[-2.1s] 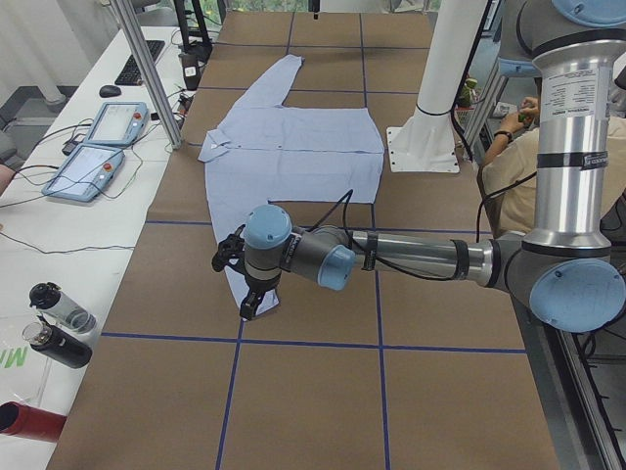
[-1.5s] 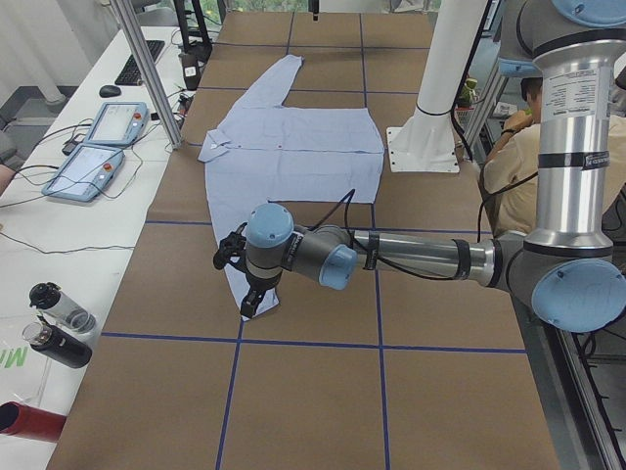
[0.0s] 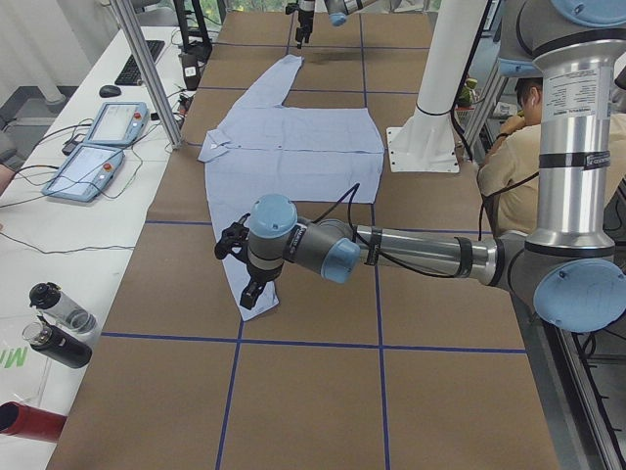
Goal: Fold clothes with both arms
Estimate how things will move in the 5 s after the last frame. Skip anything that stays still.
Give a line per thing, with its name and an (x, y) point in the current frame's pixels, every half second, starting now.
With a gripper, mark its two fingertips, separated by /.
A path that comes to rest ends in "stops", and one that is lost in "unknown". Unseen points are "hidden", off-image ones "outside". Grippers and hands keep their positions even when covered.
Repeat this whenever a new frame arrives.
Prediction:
robot's right gripper: (300, 50)/(307, 45) (297, 54)/(305, 49) (295, 58)/(304, 53) (295, 60)/(304, 55) (296, 61)/(304, 57) (299, 60)/(300, 60) (296, 59)/(296, 59) (278, 64)/(278, 64) (262, 82)/(262, 82) (261, 103)/(261, 103) (257, 120)/(257, 120)

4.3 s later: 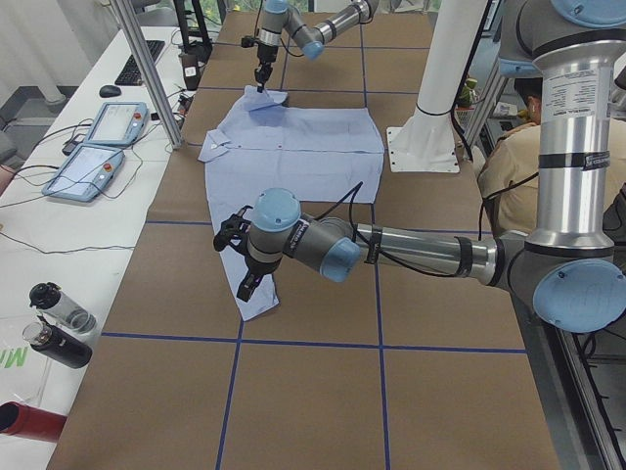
robot's left gripper: (247, 295)/(265, 267) (247, 296)/(265, 267) (247, 295)/(265, 267) (247, 295)/(265, 266) (247, 294)/(265, 266) (247, 294)/(265, 266) (242, 286)/(259, 259) (234, 290)/(248, 263) (228, 313)/(237, 285) (238, 314)/(240, 289) (257, 312)/(258, 290)
robot's right gripper: (260, 93)/(260, 93) (260, 113)/(260, 113) (257, 126)/(257, 125) (258, 131)/(258, 131) (257, 135)/(257, 135) (257, 139)/(258, 139) (257, 141)/(263, 135) (272, 124)/(280, 115) (276, 110)/(284, 102) (277, 105)/(284, 98) (277, 105)/(284, 98)

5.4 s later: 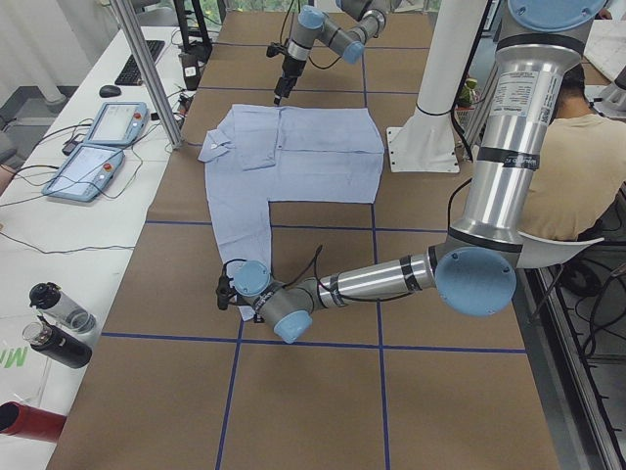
light blue shirt: (279, 172) (279, 172) (279, 172) (279, 172) (280, 169) (283, 165) (285, 161) (288, 157) (289, 156) stops
robot's left gripper: (262, 312)/(262, 292) (265, 315)/(266, 296) (268, 313)/(268, 303) (266, 304)/(266, 304) (265, 290)/(265, 290) (255, 245)/(255, 245) (247, 177)/(247, 177) (263, 126)/(263, 126) (279, 104)/(279, 104) (288, 102)/(288, 102) (293, 102)/(293, 102)
robot's right gripper: (277, 105)/(285, 98) (277, 105)/(285, 99) (277, 105)/(285, 98) (277, 104)/(286, 98) (277, 104)/(286, 98) (278, 101)/(286, 95) (275, 90)/(284, 84) (274, 77)/(283, 71) (277, 63)/(284, 57) stops

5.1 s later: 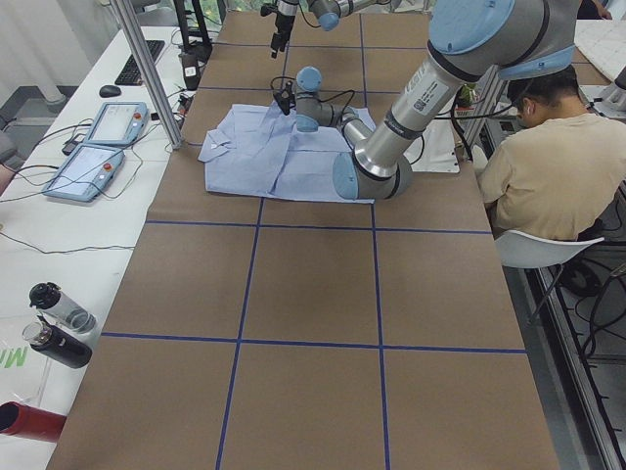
robot's left gripper: (294, 102)/(294, 102) (298, 103)/(298, 103) (301, 103)/(301, 103) (304, 106)/(298, 95) (310, 106)/(300, 87) (317, 118)/(310, 98) (315, 137)/(311, 115) (312, 145)/(308, 123) stops
robot's right gripper: (274, 59)/(282, 53) (274, 59)/(282, 53) (274, 59)/(282, 53) (274, 60)/(282, 54) (280, 64)/(289, 59) (307, 86)/(317, 82) (342, 102)/(353, 99) (357, 108)/(368, 104) stops

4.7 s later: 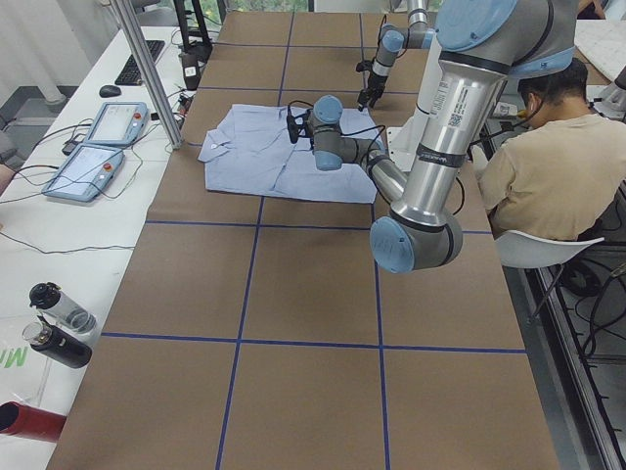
robot's left gripper: (312, 148)/(308, 126) (312, 149)/(307, 127) (312, 149)/(308, 127) (312, 149)/(307, 127) (311, 170)/(306, 149) (328, 192)/(322, 172) (353, 201)/(344, 183) (363, 202)/(354, 186) (368, 204)/(359, 189) (370, 204)/(363, 193) (370, 203)/(365, 195)

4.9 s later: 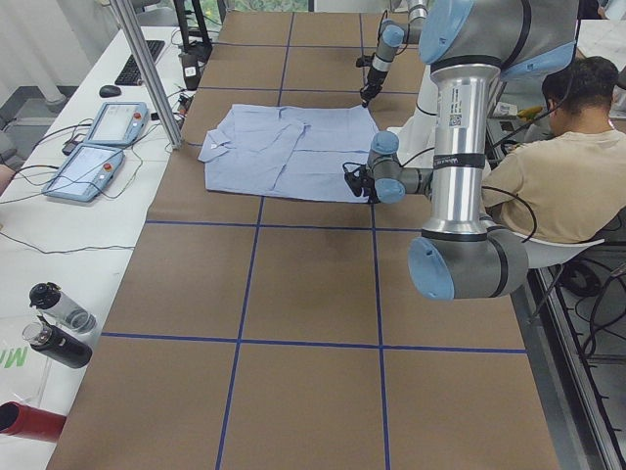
light blue shirt: (291, 153) (292, 152) (292, 150) (289, 150) (284, 151) (278, 151) (274, 151) (270, 151) (267, 150) (264, 150) (261, 150)
robot's left gripper: (370, 203)/(365, 195) (369, 196)/(369, 196) (373, 190)/(373, 190) (378, 173)/(377, 173) (354, 157)/(354, 157) (332, 153)/(332, 153) (320, 162)/(319, 162) (296, 165)/(296, 165) (266, 165)/(266, 165) (242, 178)/(242, 178) (227, 179)/(227, 179)
robot's right gripper: (364, 108)/(364, 107) (364, 107)/(364, 107) (367, 102)/(368, 102) (365, 94)/(365, 94) (352, 90)/(353, 90) (341, 84)/(341, 84) (329, 74)/(330, 74) (310, 77)/(310, 77) (291, 76)/(292, 76) (269, 79)/(269, 79) (253, 84)/(253, 84)

